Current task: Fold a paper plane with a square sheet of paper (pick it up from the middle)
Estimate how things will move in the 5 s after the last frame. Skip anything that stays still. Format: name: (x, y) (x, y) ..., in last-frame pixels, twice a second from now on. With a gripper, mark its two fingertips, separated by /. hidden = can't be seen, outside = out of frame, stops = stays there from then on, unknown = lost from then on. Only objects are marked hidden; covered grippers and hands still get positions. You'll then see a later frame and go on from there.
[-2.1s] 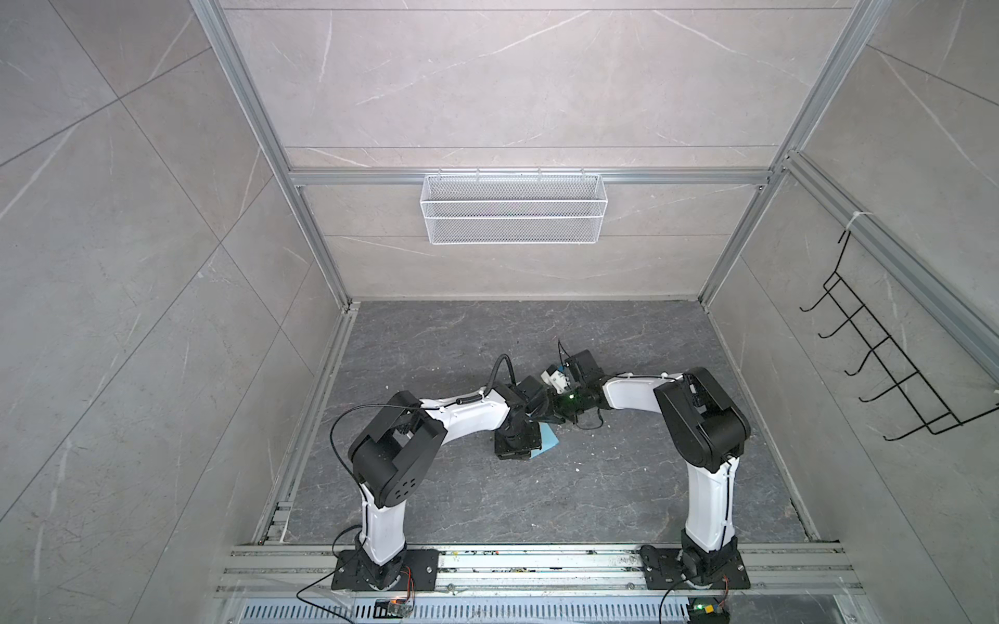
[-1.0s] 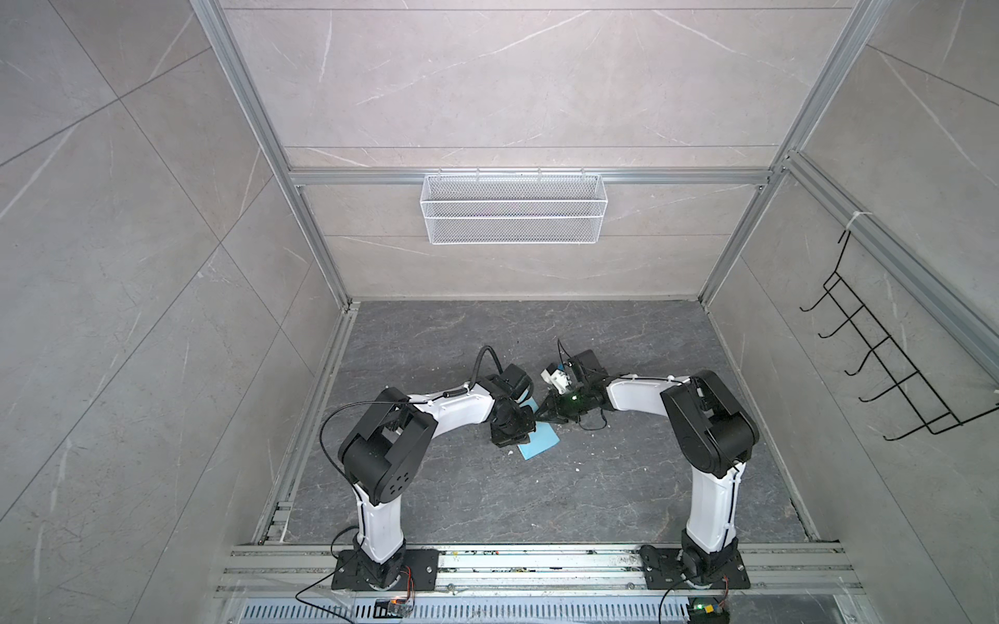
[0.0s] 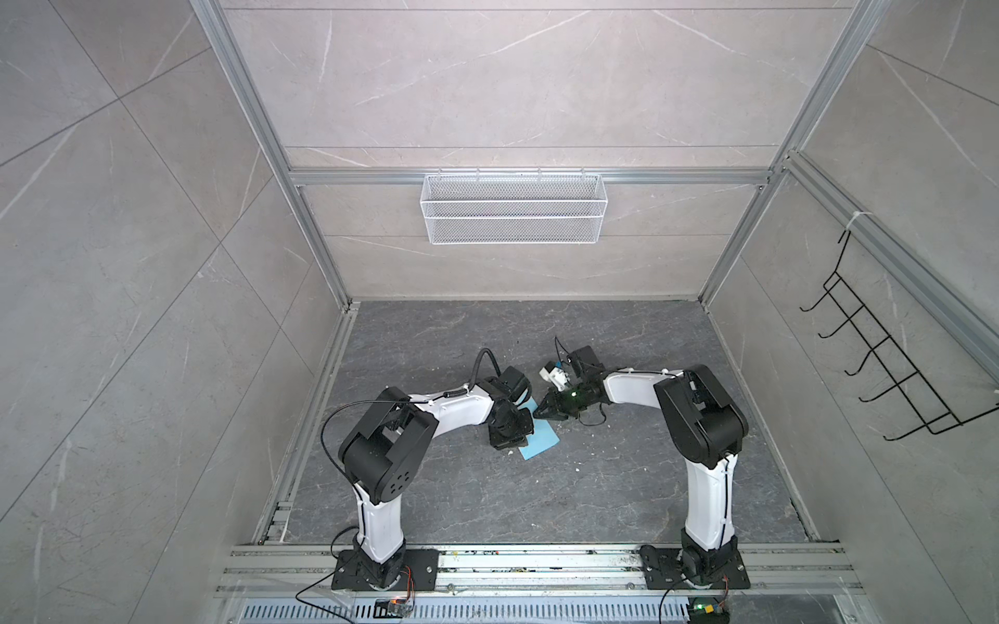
blue paper sheet: (532, 426) (532, 425) (529, 423) (529, 423) (529, 423) (529, 423) (526, 399) (522, 375) (520, 363) (521, 368) (511, 376)
left gripper: (521, 446)/(526, 443) (522, 441)/(526, 438) (516, 428)/(521, 425) (514, 432)/(518, 429) (514, 432)/(518, 429) (514, 432)/(518, 429) (515, 409)/(518, 404) (517, 385)/(518, 380) (519, 372)/(519, 365) (521, 373)/(520, 367) (514, 386)/(513, 381)
right gripper: (532, 413)/(535, 418) (544, 400)/(546, 405) (535, 417)/(539, 422) (528, 424)/(538, 432) (523, 421)/(532, 431) (524, 424)/(528, 429) (524, 400)/(526, 404) (523, 375)/(525, 380) (523, 361)/(524, 366) (523, 363)/(524, 368) (541, 360)/(548, 371)

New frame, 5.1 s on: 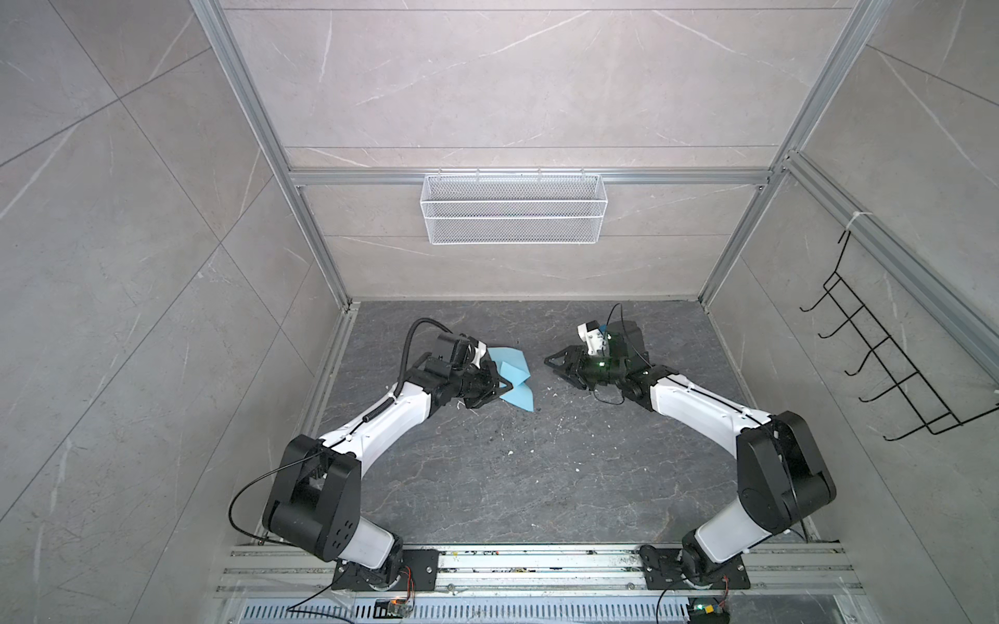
blue paper sheet: (509, 378) (505, 392) (501, 407) (502, 402) (503, 399) (503, 399) (503, 399) (503, 399) (502, 399) (500, 401) (497, 405)
left gripper: (512, 388)/(512, 384) (515, 402)/(517, 399) (518, 415)/(523, 413) (504, 412)/(505, 409) (496, 410)/(496, 405) (498, 411)/(498, 406) (499, 412)/(499, 407) (500, 408)/(500, 404) (497, 406)/(497, 403) (493, 409)/(493, 405) (489, 416)/(489, 411)
right gripper: (545, 359)/(553, 371) (565, 368)/(571, 377) (585, 378)/(589, 382) (541, 394)/(544, 399) (513, 407)/(515, 411) (510, 413)/(512, 417) (510, 415)/(512, 420) (510, 415)/(512, 420) (509, 415)/(511, 420) (509, 415)/(511, 419) (505, 423)/(509, 427)

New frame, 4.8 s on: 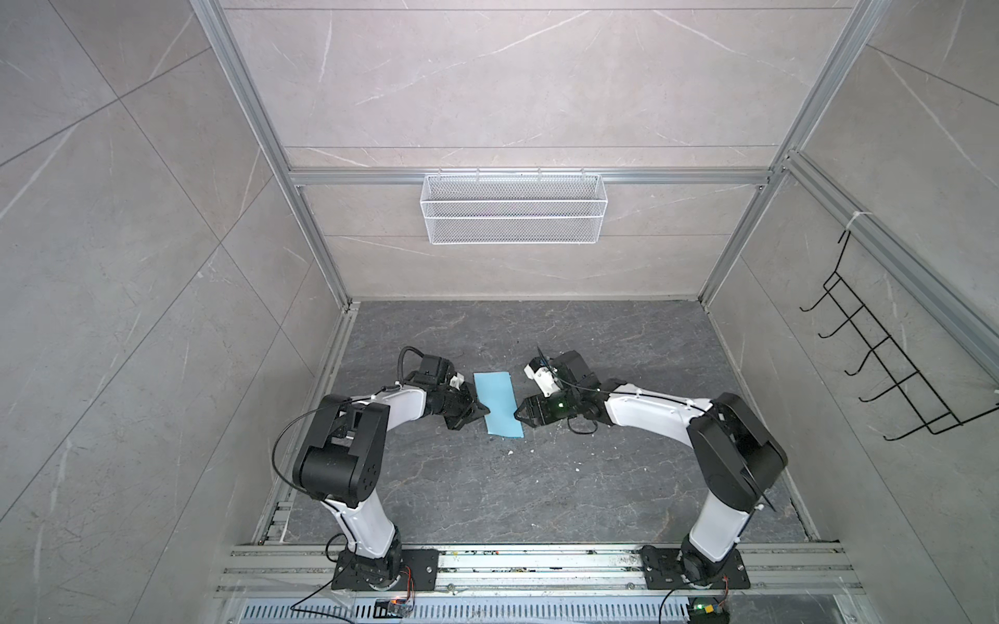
blue paper sheet: (498, 404) (495, 407) (495, 407) (495, 407) (493, 407) (493, 409) (493, 417) (495, 421) stops
left gripper: (490, 413)/(490, 409) (487, 420)/(487, 415) (485, 419)/(485, 414) (485, 418)/(485, 414) (485, 418)/(485, 413) (484, 414)/(485, 409) (479, 396)/(485, 387) (484, 417)/(487, 412) stops
right gripper: (514, 413)/(517, 418) (492, 437)/(496, 441) (491, 441)/(496, 446) (495, 443)/(498, 449) (496, 445)/(499, 451) (496, 444)/(499, 450) (492, 441)/(496, 446) (490, 446)/(493, 451) (495, 443)/(499, 447) stops

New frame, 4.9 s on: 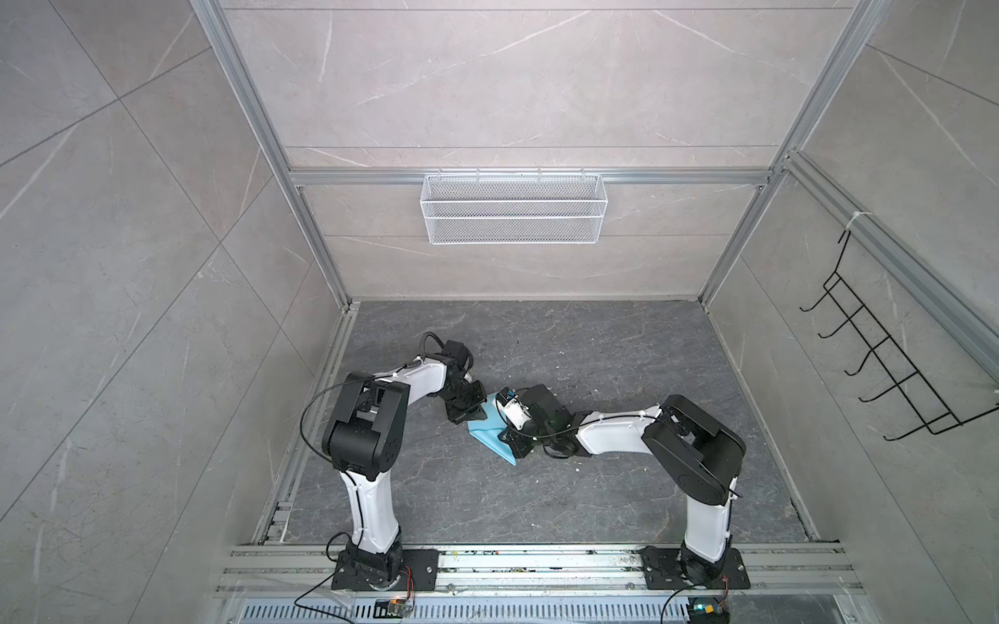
left gripper: (482, 420)/(487, 415) (482, 420)/(487, 415) (482, 420)/(487, 415) (482, 414)/(487, 409) (487, 429)/(489, 425) (490, 434)/(491, 430) (489, 440)/(490, 436) (489, 441)/(490, 437) (485, 414)/(486, 409) stops

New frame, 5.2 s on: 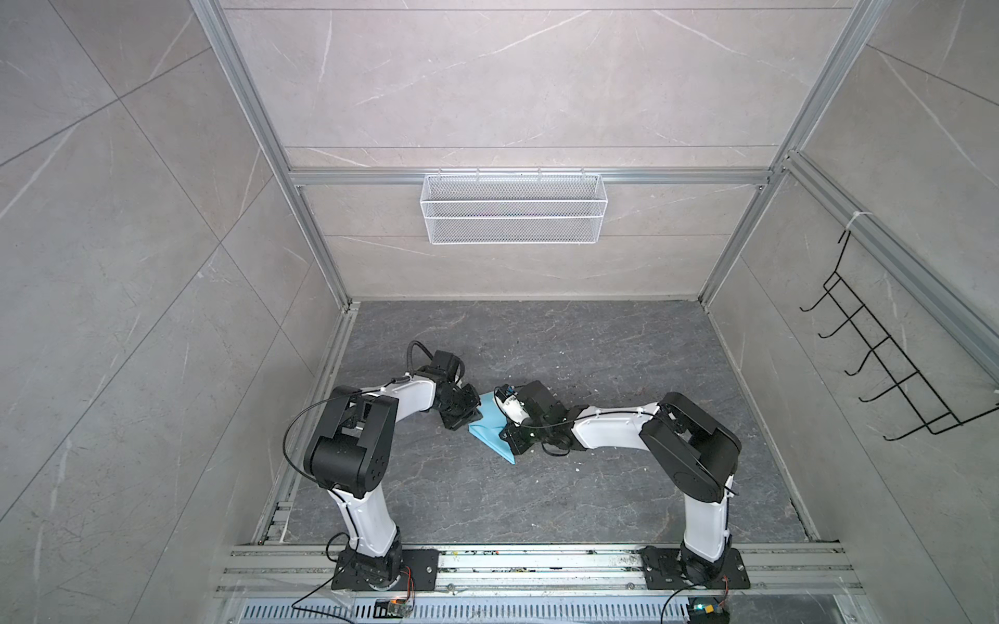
left gripper: (479, 420)/(482, 415) (484, 409)/(485, 404) (492, 440)/(493, 435) stops

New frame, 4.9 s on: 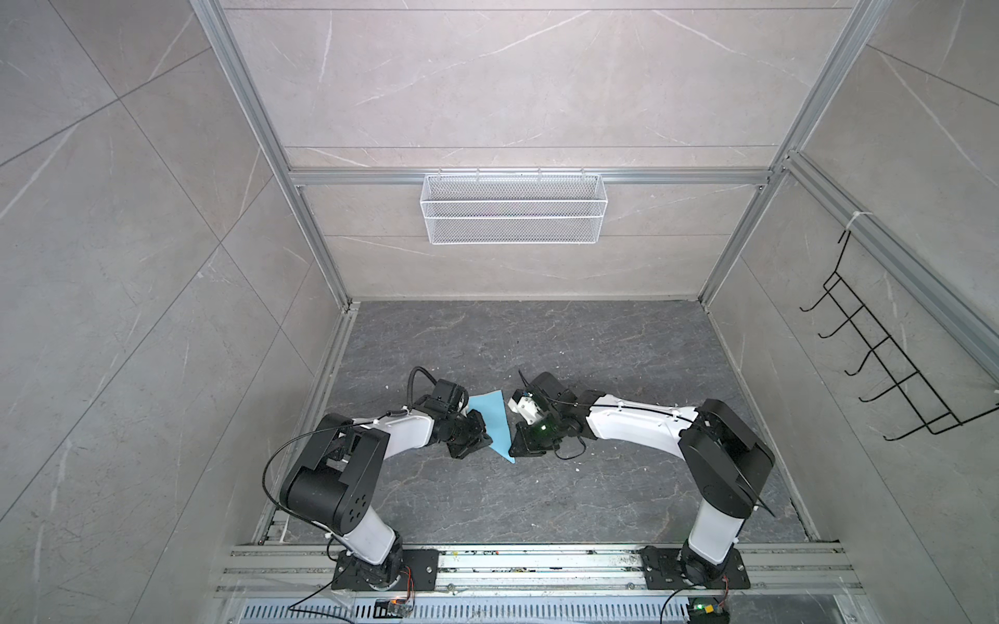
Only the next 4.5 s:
left gripper: (490, 443)/(492, 438) (490, 443)/(492, 438) (489, 437)/(492, 432) (483, 438)/(487, 434) (477, 438)/(482, 435) (471, 435)/(476, 432) (462, 423)/(467, 420) (487, 435)/(492, 431) stops

